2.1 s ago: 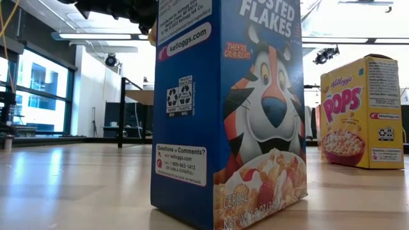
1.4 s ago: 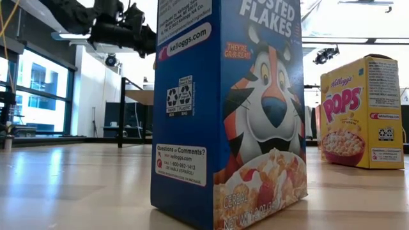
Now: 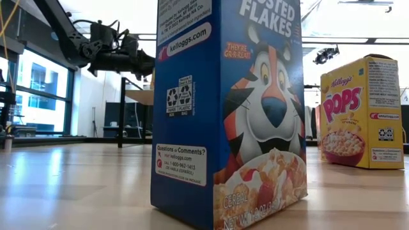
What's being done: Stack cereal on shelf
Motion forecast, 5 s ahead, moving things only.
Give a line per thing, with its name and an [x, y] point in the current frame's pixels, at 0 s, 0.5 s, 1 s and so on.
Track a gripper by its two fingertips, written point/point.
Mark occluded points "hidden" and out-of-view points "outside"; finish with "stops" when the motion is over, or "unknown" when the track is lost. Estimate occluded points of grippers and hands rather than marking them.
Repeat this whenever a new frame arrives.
robot's left gripper: [163, 65]/[164, 62] [164, 65]/[165, 61] [164, 66]/[165, 62] [166, 66]/[166, 62] [168, 72]/[168, 69] [168, 72]/[167, 68] [168, 73]/[167, 69] [165, 75]/[165, 69] [165, 68]/[164, 62] [162, 53]/[161, 46] [155, 25]/[151, 16]

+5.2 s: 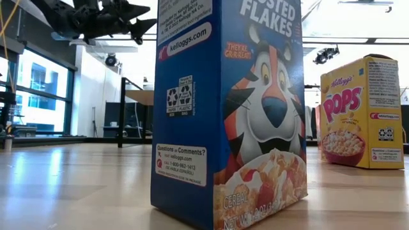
robot's right gripper: outside outside/[209, 4] [205, 36]/[207, 39] [203, 53]/[204, 55] [202, 60]/[204, 63] [204, 64]/[207, 66] [203, 64]/[205, 66] [204, 67]/[206, 68] [208, 67]/[210, 69] [210, 65]/[213, 67] [213, 67]/[216, 69]

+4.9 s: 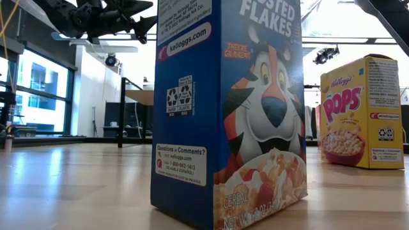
robot's right gripper: [213, 67]/[215, 69] [213, 68]/[216, 70] [213, 68]/[217, 70] [215, 70]/[219, 73] [214, 67]/[219, 70] [216, 66]/[221, 68] [223, 48]/[228, 51] [243, 34]/[246, 40] [265, 37]/[269, 43] [277, 13]/[285, 18] [300, 23]/[314, 26]

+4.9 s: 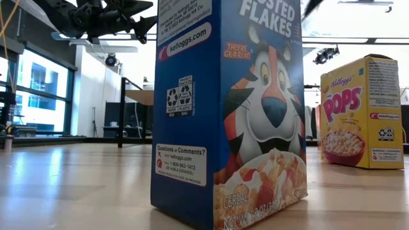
red cereal box: [328, 126] [328, 126] [328, 126] [328, 126] [328, 126] [328, 126] [325, 124] [319, 109] [302, 69] hidden hidden
robot's left gripper: [160, 16]/[153, 4] [160, 16]/[153, 4] [160, 16]/[153, 5] [161, 17]/[154, 5] [161, 17]/[154, 5] [161, 18]/[156, 6] [161, 18]/[157, 7] [161, 18]/[157, 7] [162, 17]/[157, 6] [168, 7]/outside outside
robot's right gripper: [291, 13]/[305, 17] [316, 48]/[336, 50] [315, 79]/[337, 79] [313, 93]/[335, 94] [315, 106]/[337, 107] [317, 112]/[338, 113] [319, 111]/[334, 112] [308, 95]/[321, 95] [296, 56]/[307, 56] [289, 26]/[298, 27] [275, 8]/[279, 12]

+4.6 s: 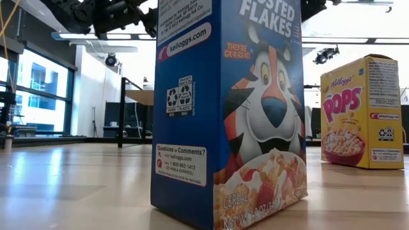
robot's right gripper: [286, 22]/[295, 24] [273, 6]/[276, 10] [270, 10]/[271, 16] [264, 29]/[262, 35] [260, 50]/[257, 55] [259, 57]/[257, 61] [259, 56]/[256, 60] [259, 56]/[256, 61] [260, 54]/[257, 58] [269, 42]/[267, 47] [270, 56]/[271, 63]

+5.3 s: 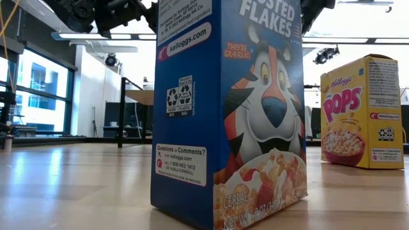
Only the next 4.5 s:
robot's right gripper: [267, 62]/[267, 69] [259, 66]/[261, 71] [260, 64]/[261, 71] [245, 60]/[248, 66] [237, 65]/[242, 69] [235, 64]/[241, 67] [231, 46]/[235, 51] [243, 37]/[246, 43] [265, 18]/[268, 24] [275, 16]/[278, 22]

